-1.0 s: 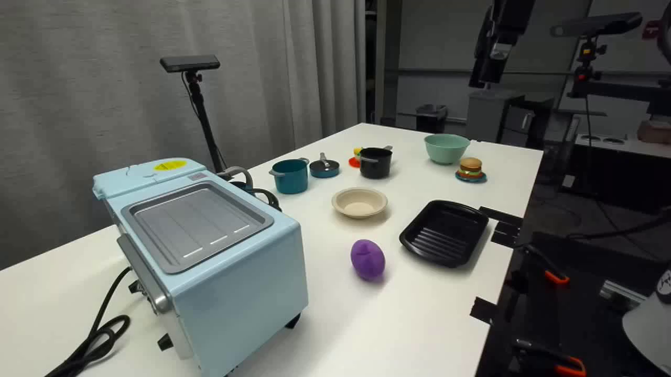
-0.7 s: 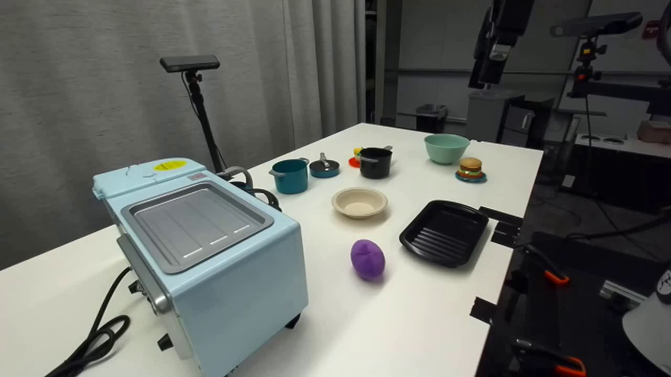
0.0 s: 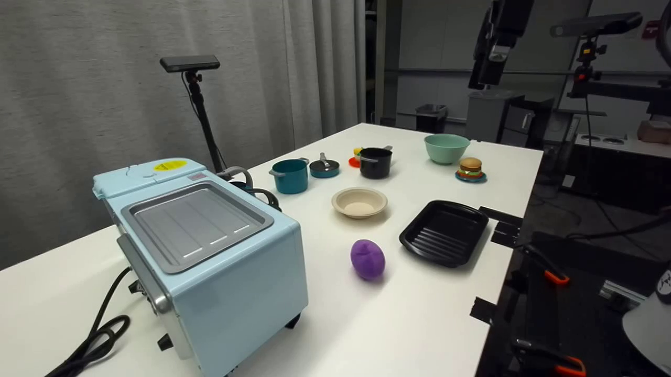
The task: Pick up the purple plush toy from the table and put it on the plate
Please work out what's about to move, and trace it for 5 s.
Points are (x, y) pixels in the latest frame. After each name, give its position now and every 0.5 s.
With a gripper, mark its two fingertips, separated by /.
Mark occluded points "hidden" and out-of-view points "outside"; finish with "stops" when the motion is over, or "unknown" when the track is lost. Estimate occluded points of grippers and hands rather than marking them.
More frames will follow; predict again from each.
purple plush toy: (368, 259) (368, 259) (368, 259) (368, 259) (368, 259) (368, 259) (365, 258) (354, 251) (346, 218) (338, 184) (348, 163)
gripper: (476, 88)/(486, 84) (446, 118)/(448, 123) (414, 168)/(414, 180) (410, 182)/(409, 196) (394, 204)/(395, 220) (374, 238)/(376, 258) (360, 247)/(361, 262) (348, 250)/(348, 257) (327, 231)/(328, 236) (321, 183)/(322, 189) (343, 146)/(345, 151)

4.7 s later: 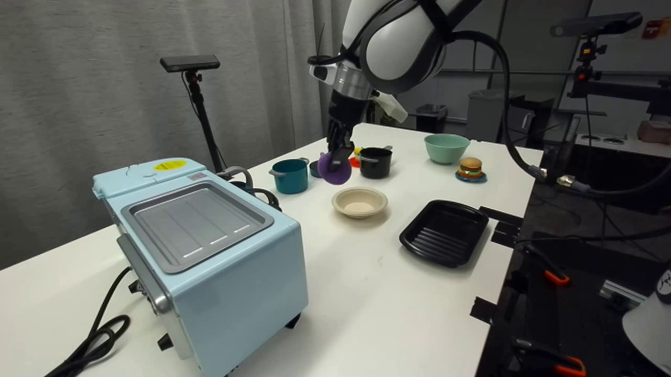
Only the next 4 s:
purple plush toy: (334, 169) (360, 158) (373, 162) (366, 187) (360, 195) (354, 198) stops
gripper: (330, 164)/(331, 169) (357, 139)/(358, 145) (375, 158)/(376, 163) (364, 182)/(365, 187) (356, 191)/(357, 199) (347, 182)/(350, 201) (335, 157)/(337, 178) (337, 128)/(337, 149) (340, 126)/(340, 146)

